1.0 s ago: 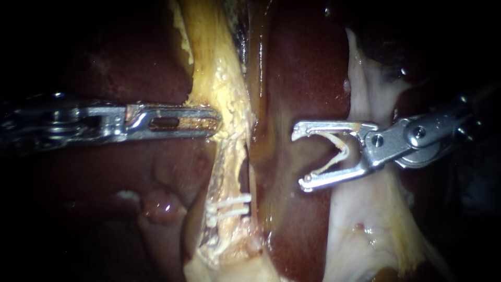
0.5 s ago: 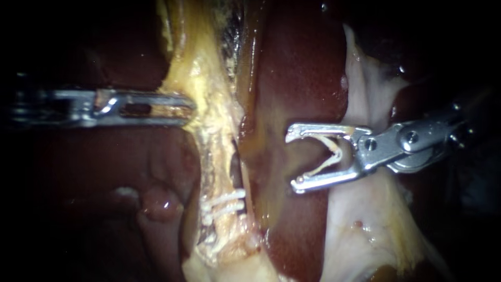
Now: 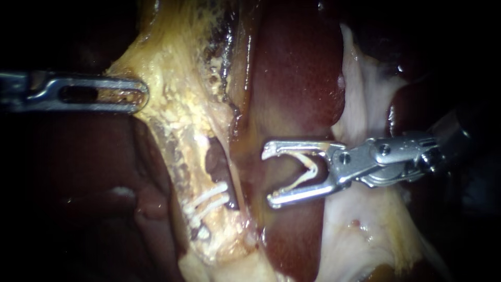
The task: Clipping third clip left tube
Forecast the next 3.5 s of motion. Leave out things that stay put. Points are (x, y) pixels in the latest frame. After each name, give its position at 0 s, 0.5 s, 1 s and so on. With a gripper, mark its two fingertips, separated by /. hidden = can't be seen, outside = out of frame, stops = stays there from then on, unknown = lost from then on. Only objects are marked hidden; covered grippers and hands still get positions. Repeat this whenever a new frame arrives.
white surgical clip: (297, 170) (251, 179) (233, 179) (223, 184) (217, 193) (210, 213) (201, 190) (195, 175)
right gripper: (265, 150)/(270, 201) (220, 163)/(225, 204) (205, 164)/(208, 204) (199, 168)/(200, 211) (193, 181)/(197, 221) (193, 201)/(195, 241) (184, 179)/(184, 217) (179, 165)/(178, 202)

